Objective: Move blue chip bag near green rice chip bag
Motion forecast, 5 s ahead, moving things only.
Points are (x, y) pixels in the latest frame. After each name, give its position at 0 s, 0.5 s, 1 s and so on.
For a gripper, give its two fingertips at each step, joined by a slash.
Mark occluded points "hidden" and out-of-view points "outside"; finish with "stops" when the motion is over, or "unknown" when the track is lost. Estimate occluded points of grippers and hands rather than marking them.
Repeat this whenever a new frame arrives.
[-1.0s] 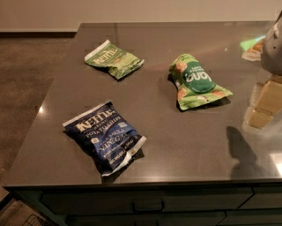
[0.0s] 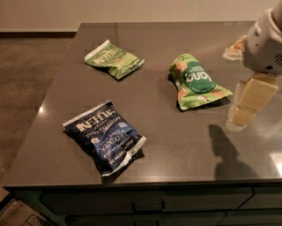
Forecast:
blue Kettle chip bag: (105, 137) (105, 137) (105, 137) (105, 137) (105, 137) (105, 136) (106, 132) (106, 128) (111, 121) (118, 97) (130, 72)
robot gripper: (233, 128)/(225, 55) (194, 138)/(184, 63) (161, 154)/(149, 77) (138, 165)/(125, 89) (128, 167)/(118, 93) (122, 165)/(114, 100) (123, 153)/(117, 111) (123, 141)/(120, 123) (128, 126)/(125, 116) (135, 100)/(132, 92) (145, 76)/(142, 69)

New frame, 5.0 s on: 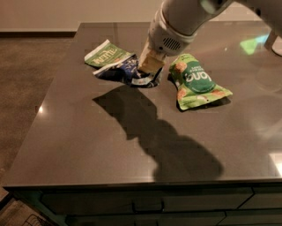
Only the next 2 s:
blue Kettle chip bag: (130, 72) (147, 66) (158, 71) (160, 80) (149, 93)
robot gripper: (145, 76)/(142, 69) (160, 70)/(157, 63) (170, 74)/(168, 67) (176, 80)/(175, 69) (171, 89)/(174, 64)

